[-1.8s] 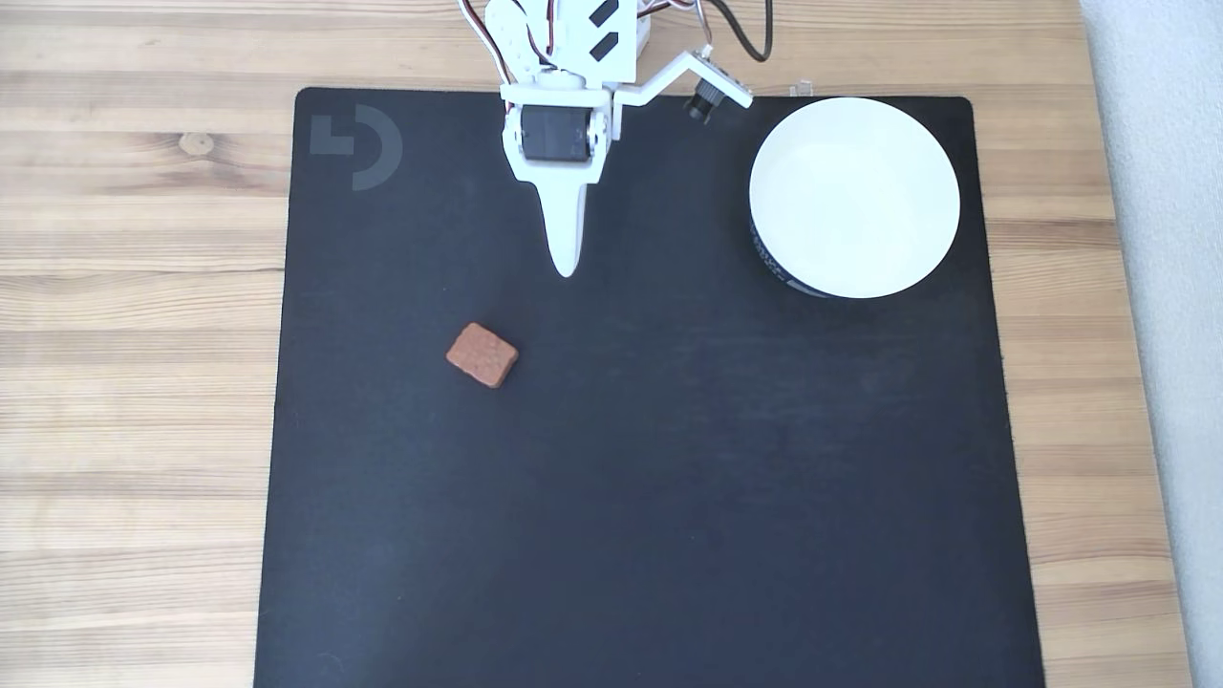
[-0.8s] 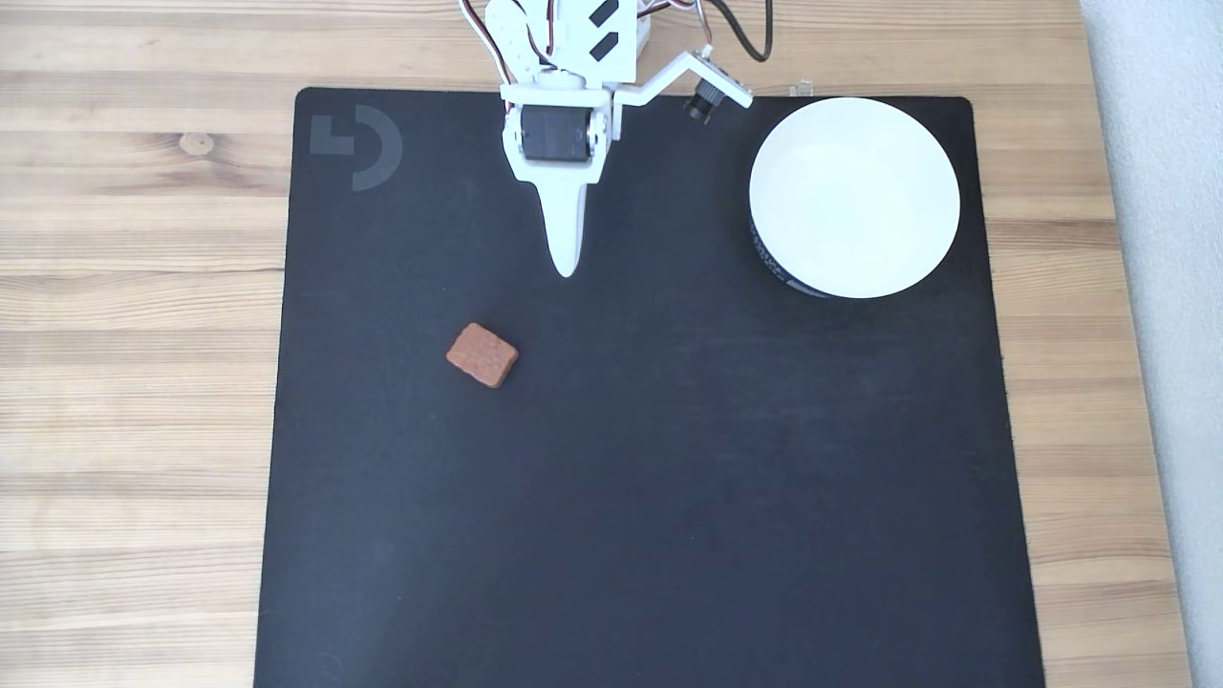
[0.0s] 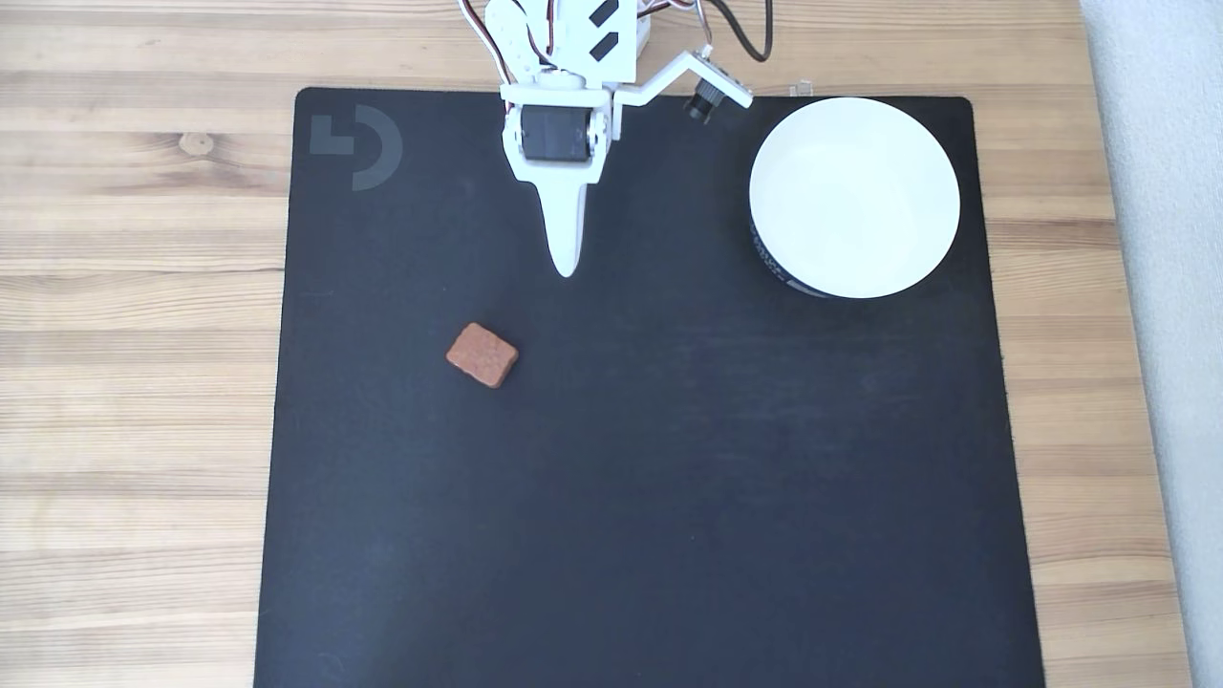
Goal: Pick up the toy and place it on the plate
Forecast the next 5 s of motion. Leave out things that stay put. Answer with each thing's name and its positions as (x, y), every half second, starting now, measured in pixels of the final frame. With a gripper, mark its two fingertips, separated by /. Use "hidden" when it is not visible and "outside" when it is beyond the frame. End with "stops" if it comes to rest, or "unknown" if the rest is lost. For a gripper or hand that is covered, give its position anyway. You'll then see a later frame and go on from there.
gripper: (566, 275)/(566, 276) (566, 275)/(566, 276) (566, 275)/(566, 276) (566, 275)/(566, 276) (566, 275)/(566, 276) (566, 275)/(566, 276) (566, 274)/(566, 275) (559, 253)/(559, 253) (554, 284)/(554, 284) (478, 354)/(478, 354) (450, 359)/(450, 359)

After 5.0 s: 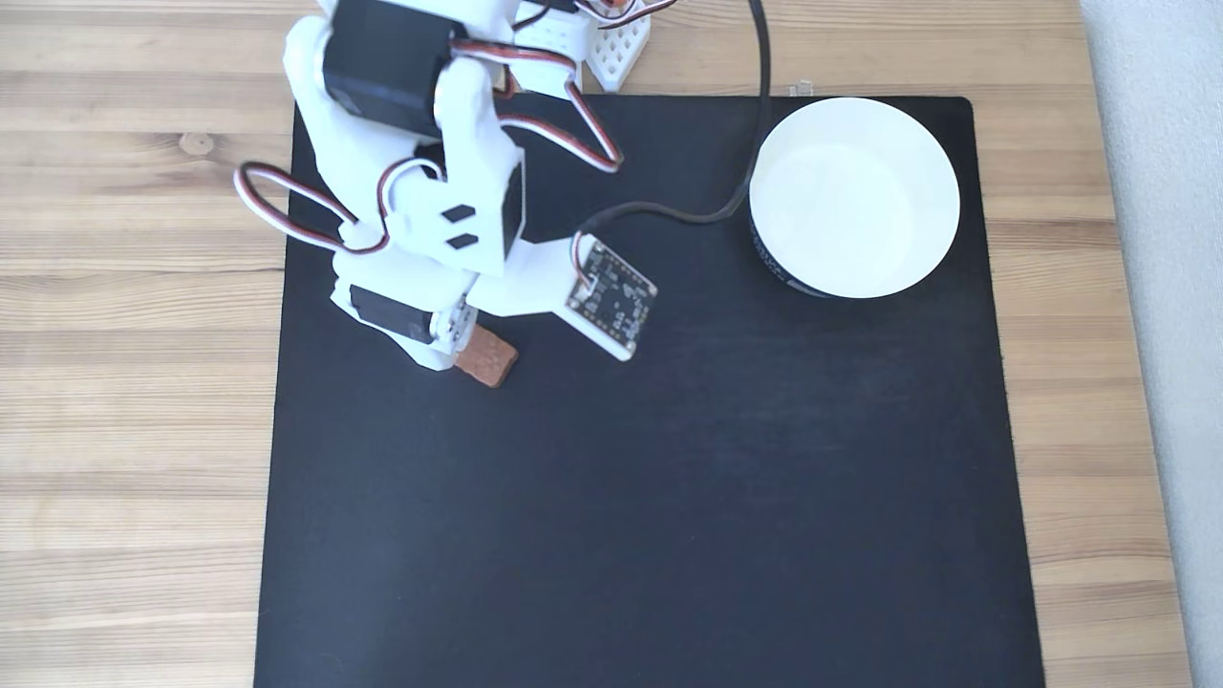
brown toy block: (481, 355) (481, 355) (481, 355) (481, 355) (481, 355) (481, 355) (481, 355) (481, 355) (481, 355) (483, 368) (485, 389)
gripper: (450, 359)/(450, 359) (450, 359)/(450, 359) (466, 333)/(466, 333) (470, 328)/(439, 371) (471, 326)/(429, 379) (478, 320)/(419, 356) (490, 335)/(433, 373) (500, 335)/(447, 374) (512, 335)/(464, 372) (506, 341)/(492, 351) (501, 373)/(486, 384)

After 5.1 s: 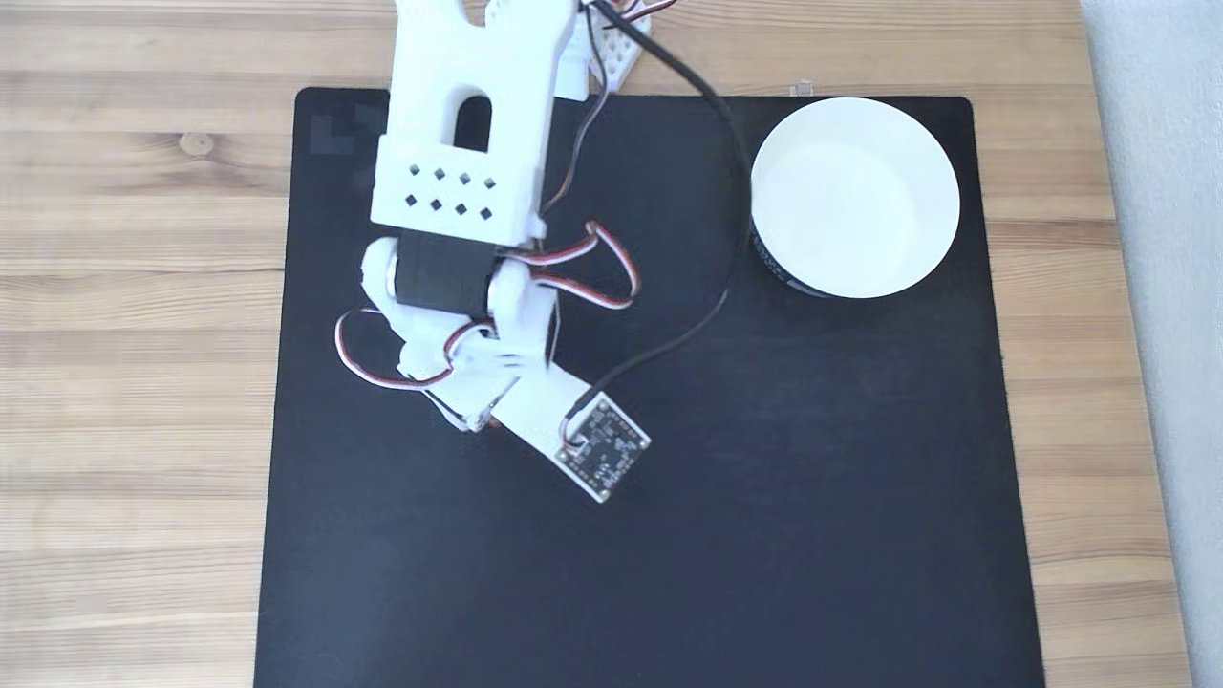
brown toy block: (485, 394) (705, 445) (996, 290) (906, 174) (849, 180) (837, 183) (832, 199) (818, 261) stops
gripper: (509, 393)/(494, 405) (742, 443)/(731, 461) (1020, 287)/(1021, 298) (930, 166)/(931, 177) (862, 174)/(861, 186) (860, 177)/(858, 195) (850, 176)/(845, 197) (847, 177)/(840, 207) (832, 219)/(832, 219) (583, 298)/(583, 298) (561, 283)/(561, 283)

